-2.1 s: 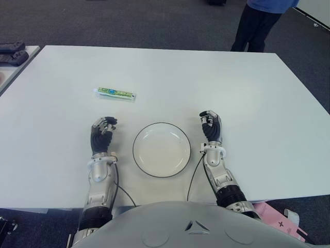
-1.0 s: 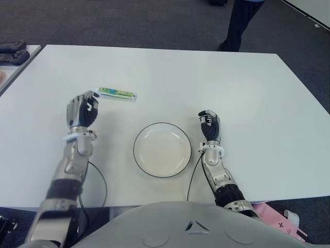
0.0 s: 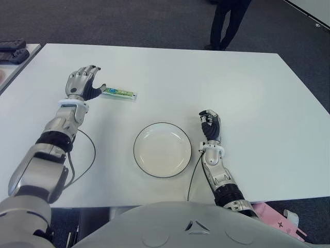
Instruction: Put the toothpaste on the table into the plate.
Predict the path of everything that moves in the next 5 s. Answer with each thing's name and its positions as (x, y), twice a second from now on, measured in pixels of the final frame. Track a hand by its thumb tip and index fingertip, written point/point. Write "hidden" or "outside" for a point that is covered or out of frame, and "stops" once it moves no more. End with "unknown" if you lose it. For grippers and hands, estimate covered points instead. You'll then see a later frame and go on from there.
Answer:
green and white toothpaste tube: (115, 94) (115, 94) (115, 94) (115, 94) (116, 94) (118, 94) (118, 94) (117, 95) (116, 96) (118, 101) (124, 113)
left robot hand: (105, 85)/(100, 68) (111, 86)/(107, 70) (118, 88)/(114, 73) (122, 98)/(122, 84) (125, 104)/(126, 92) (126, 105)/(127, 92) (127, 105)/(127, 93) (126, 104)/(126, 93) (126, 104)/(125, 94) (127, 108)/(128, 98) (130, 119)/(134, 108)

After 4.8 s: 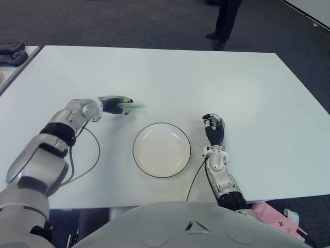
green and white toothpaste tube: (122, 105) (127, 125) (124, 133) stops
left robot hand: (130, 112)/(133, 101) (129, 130)/(137, 117) (129, 132)/(137, 118) (126, 116)/(131, 102) (123, 100)/(126, 85) (129, 110)/(130, 96) (143, 122)/(141, 105) (142, 130)/(138, 111) (141, 137)/(135, 117) (137, 142)/(128, 123) (128, 144)/(117, 128)

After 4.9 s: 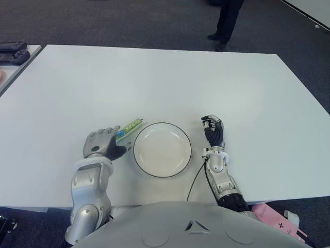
green and white toothpaste tube: (124, 133) (124, 133) (124, 133) (126, 132) (128, 130) stops
left robot hand: (130, 144)/(119, 127) (118, 145)/(107, 129) (112, 141)/(101, 126) (118, 138)/(108, 123) (123, 135)/(115, 119) (128, 133)/(122, 116) (134, 131)/(129, 113) (139, 130)/(135, 110) (140, 129)/(138, 110) (137, 130)/(135, 114) (134, 130)/(133, 116)

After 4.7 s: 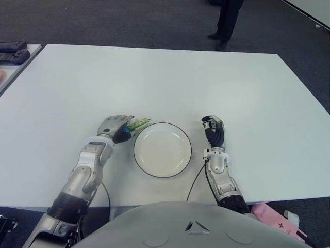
green and white toothpaste tube: (129, 129) (127, 127) (125, 125) (125, 125) (124, 125) (123, 125) (122, 125) (121, 124) (119, 123) stops
left robot hand: (135, 131)/(134, 117) (133, 130)/(133, 115) (131, 128)/(132, 114) (131, 129)/(132, 115) (130, 129)/(132, 116) (129, 130)/(131, 117) (128, 129)/(131, 118) (127, 128)/(129, 117) (125, 126)/(127, 116) (124, 121)/(125, 114) (125, 124)/(125, 115)

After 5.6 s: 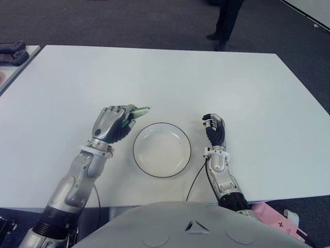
green and white toothpaste tube: (127, 118) (140, 125) (151, 136) (159, 147) (158, 148) stops
left robot hand: (134, 120)/(135, 107) (146, 129)/(152, 117) (156, 141)/(164, 130) (162, 151)/(171, 144) (161, 152)/(171, 145) (161, 152)/(172, 140) (163, 158)/(173, 132) (167, 156)/(174, 125) (159, 130)/(153, 100) (137, 107)/(117, 83) (127, 106)/(108, 90)

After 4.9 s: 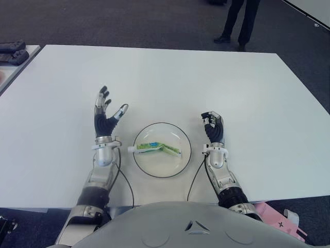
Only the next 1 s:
left robot hand: (127, 105)/(106, 87) (125, 112)/(115, 103) (126, 113)/(121, 107)

